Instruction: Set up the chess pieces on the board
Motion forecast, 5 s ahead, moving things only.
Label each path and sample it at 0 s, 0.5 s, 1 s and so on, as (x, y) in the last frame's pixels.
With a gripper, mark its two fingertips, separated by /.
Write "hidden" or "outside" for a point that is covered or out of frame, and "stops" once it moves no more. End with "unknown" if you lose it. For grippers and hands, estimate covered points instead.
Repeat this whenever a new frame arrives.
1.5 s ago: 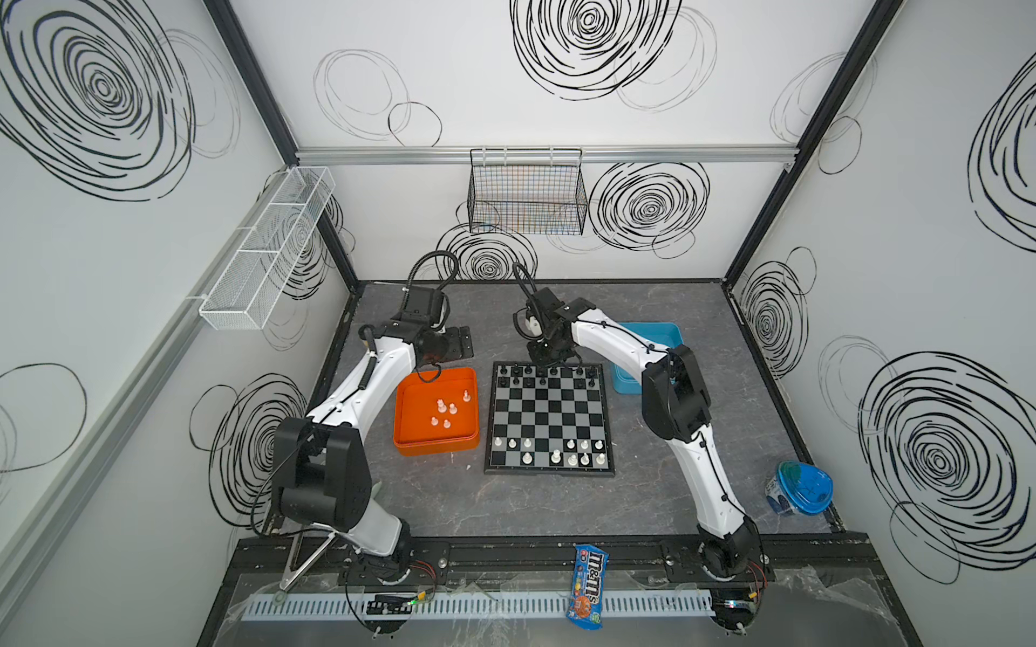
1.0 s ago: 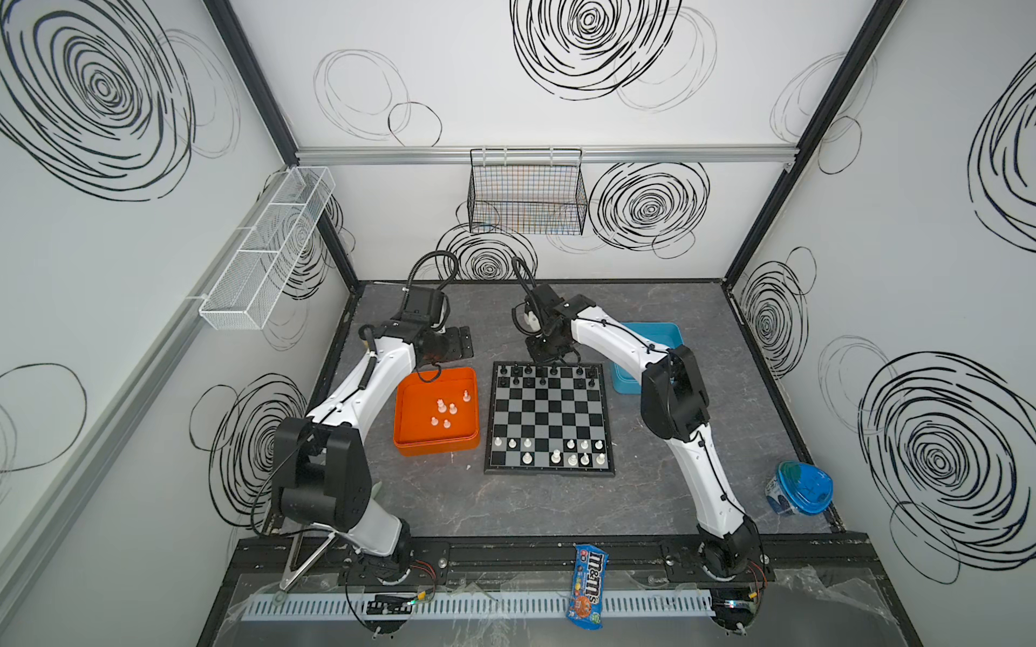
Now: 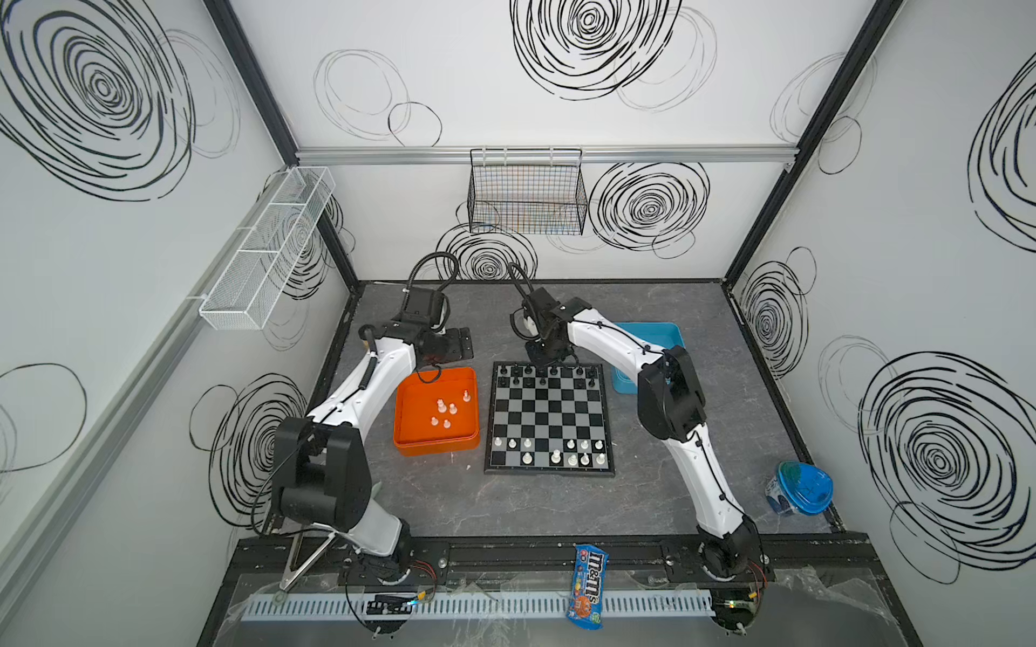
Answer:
left gripper: (469, 332)/(473, 357) (469, 332)/(473, 357) (469, 332)/(473, 357) (460, 352)/(463, 373) (451, 373)/(454, 389) (443, 391)/(446, 402) (442, 396)/(445, 405) (440, 400)/(444, 407) (440, 400)/(444, 406) (456, 382)/(458, 388) (509, 397)/(507, 403)
right gripper: (537, 377)/(546, 375) (534, 367)/(544, 365) (531, 357)/(542, 354) (558, 351)/(568, 342) (585, 345)/(593, 330) (607, 340)/(614, 320) stops

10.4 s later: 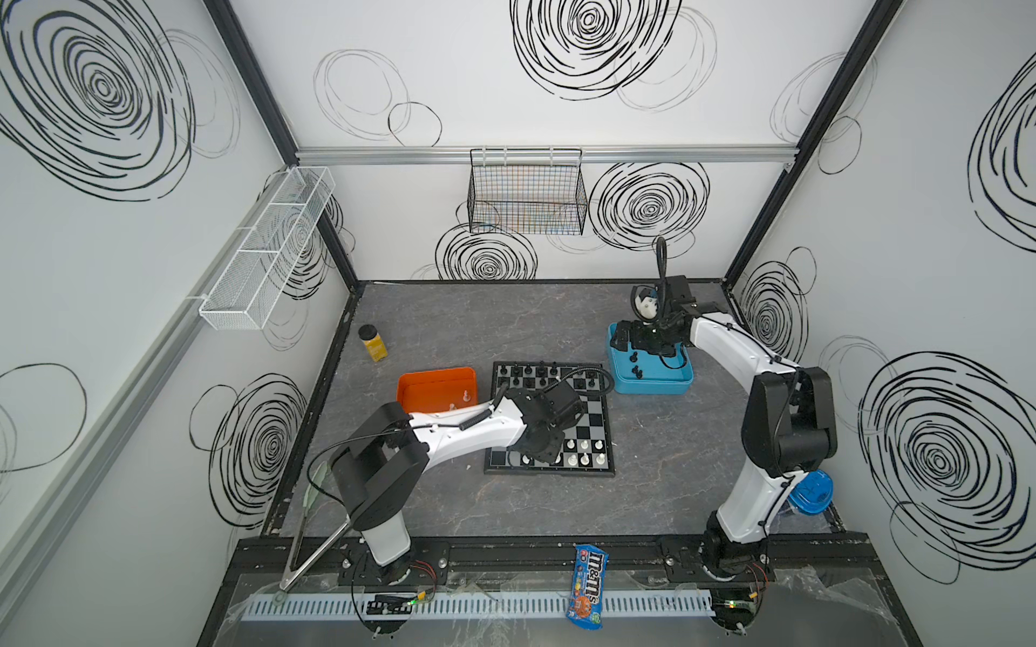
left gripper: (546, 456)/(537, 458) (546, 456)/(537, 458) (546, 458)/(537, 459) (546, 458)/(537, 459) (546, 458)/(537, 459) (547, 456)/(537, 457) (539, 433)/(528, 436) (501, 380)/(496, 393) (459, 335)/(462, 361) stops
right gripper: (612, 345)/(618, 325) (612, 345)/(618, 325) (612, 345)/(618, 325) (613, 345)/(620, 325) (614, 345)/(620, 325) (614, 345)/(620, 325) (615, 343)/(621, 323) (621, 341)/(628, 326) (630, 345)/(636, 339) (630, 357)/(638, 354) (630, 357)/(636, 356)

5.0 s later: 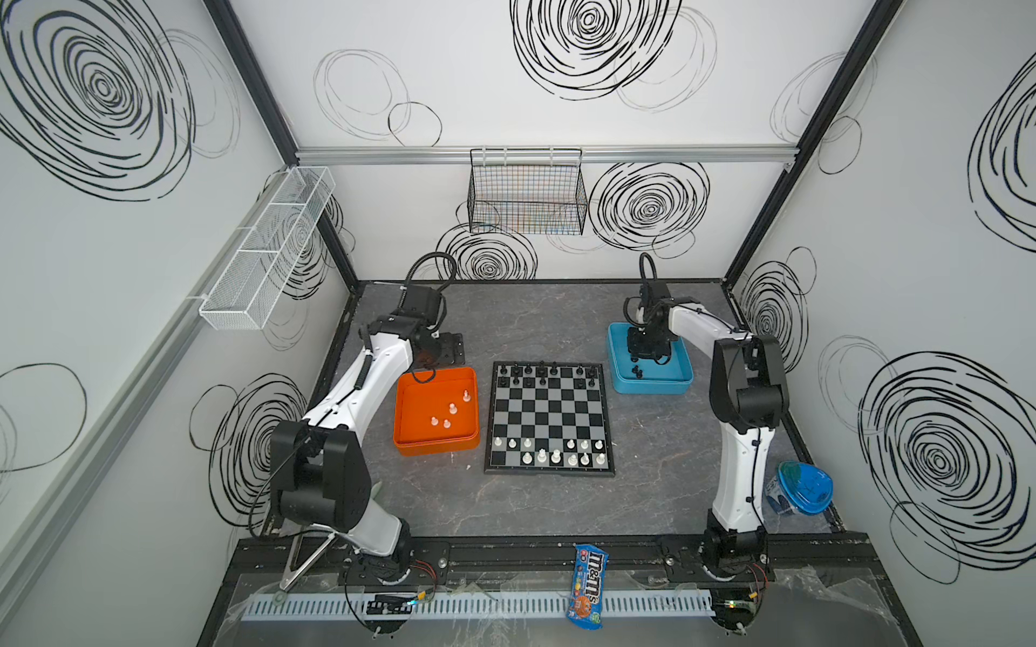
black chess piece: (633, 357) (633, 357) (633, 345) hidden hidden (567, 367) stops
left gripper: (463, 336)/(465, 362) (463, 336)/(465, 362) (471, 342)/(472, 367) (483, 365)/(482, 389) (491, 385)/(488, 407) (496, 383)/(492, 406) stops
right gripper: (630, 357)/(636, 356) (630, 357)/(636, 356) (630, 345)/(636, 343) (595, 343)/(602, 342) (567, 356)/(574, 354) (563, 365)/(570, 363) stops

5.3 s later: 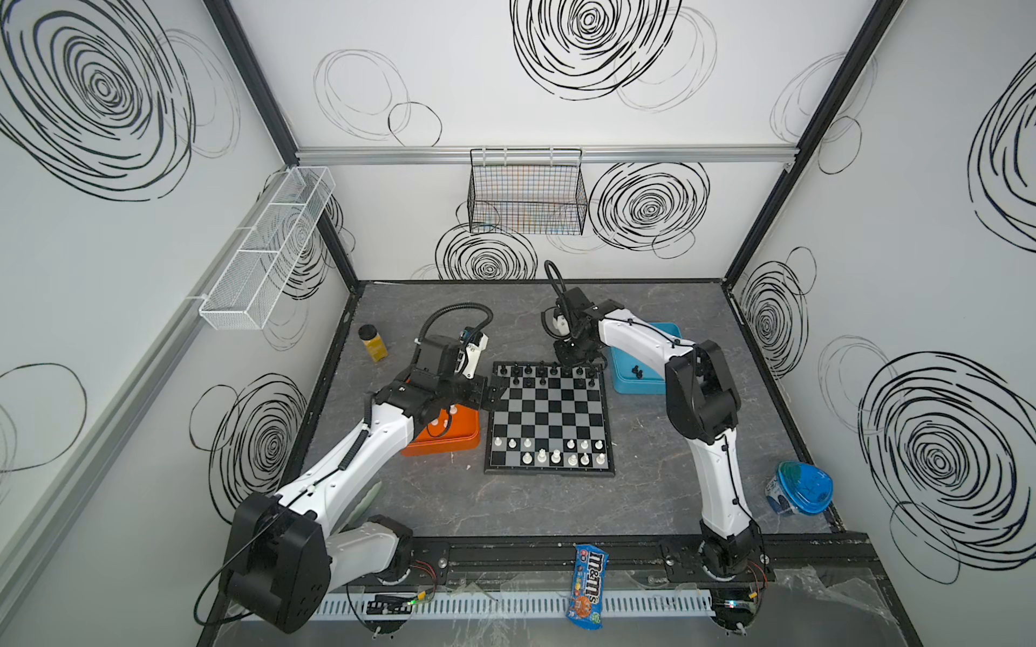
left gripper: (500, 387)/(495, 409) (500, 385)/(495, 408) (472, 356)/(472, 383) (454, 356)/(456, 382) (452, 376)/(453, 393) (451, 395)/(452, 407) stops
right gripper: (562, 366)/(571, 364) (567, 352)/(577, 350) (608, 333)/(615, 315) (625, 343)/(631, 322) stops

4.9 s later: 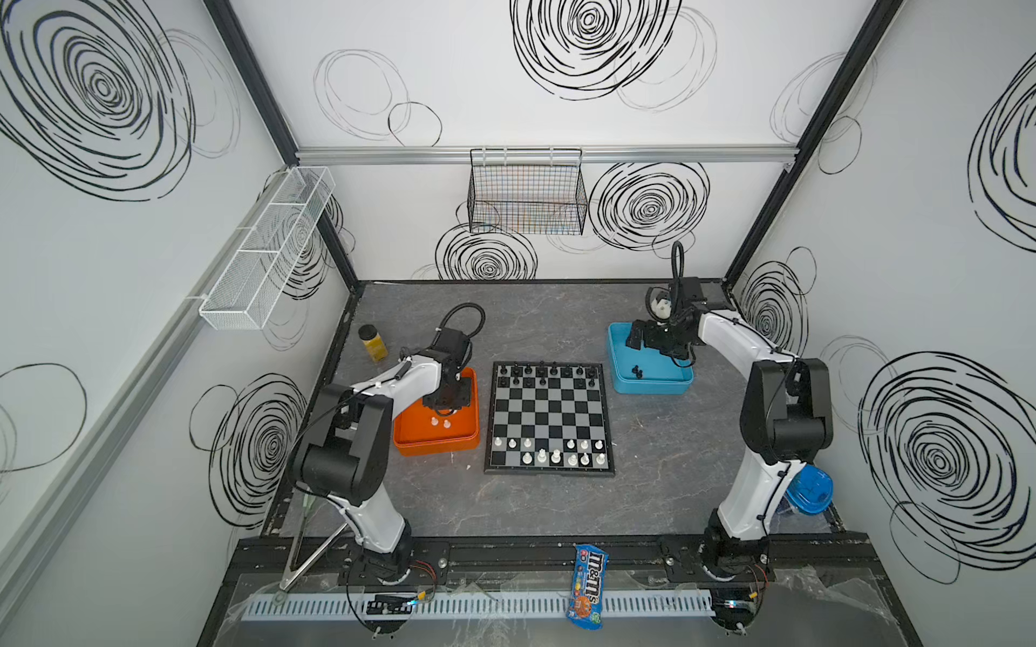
left gripper: (455, 401)/(456, 408) (455, 401)/(456, 408) (455, 401)/(456, 408) (455, 402)/(456, 408) (459, 406)/(460, 413) (477, 416)/(476, 421) (496, 425)/(492, 430) (504, 436)/(499, 440) (505, 446)/(498, 451) stops

